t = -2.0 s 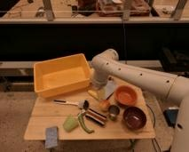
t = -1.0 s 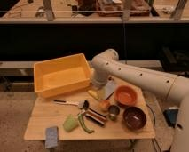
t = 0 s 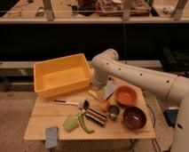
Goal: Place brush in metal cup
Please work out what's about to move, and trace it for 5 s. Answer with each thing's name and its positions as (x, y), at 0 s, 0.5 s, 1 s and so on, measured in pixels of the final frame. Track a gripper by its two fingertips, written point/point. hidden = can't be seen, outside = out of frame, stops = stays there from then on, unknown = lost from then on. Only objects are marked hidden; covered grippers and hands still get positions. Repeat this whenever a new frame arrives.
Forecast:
robot's right gripper: (98, 99)/(89, 82) (98, 99)/(89, 82) (98, 99)/(89, 82) (92, 96)/(86, 79) (88, 95)/(83, 78) (83, 98)/(80, 81) (76, 102)/(75, 85) (76, 105)/(75, 88) (77, 107)/(77, 90) (76, 108)/(77, 92) (77, 110)/(78, 94)

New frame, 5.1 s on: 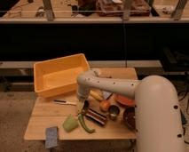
white dish brush with black bristles: (74, 103) (74, 103) (72, 102) (72, 99) (74, 96) (76, 93) (84, 94) (91, 96) (92, 96) (92, 96) (95, 96)
green chili pepper: (84, 125) (77, 111) (74, 115) stops
robot's right gripper: (76, 110)/(78, 94) (77, 107)/(78, 99) (78, 105)/(78, 101) (79, 101)/(79, 97) (82, 96)/(83, 92) (85, 95)/(85, 91) (93, 96)/(93, 92) (101, 99)/(101, 95) (101, 99)/(101, 95) (101, 99)/(101, 95) (102, 96)/(102, 92)

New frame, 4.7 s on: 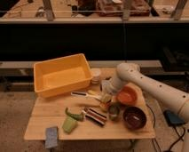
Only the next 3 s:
white dish brush with black bristles: (93, 96) (96, 96) (99, 97) (101, 99) (103, 102) (104, 105) (104, 105)
robot's right gripper: (101, 99)/(101, 95) (103, 94)/(103, 90) (108, 99)/(108, 94) (110, 103)/(111, 99) (111, 109)/(113, 99) (111, 113)/(113, 98) (111, 114)/(114, 98)

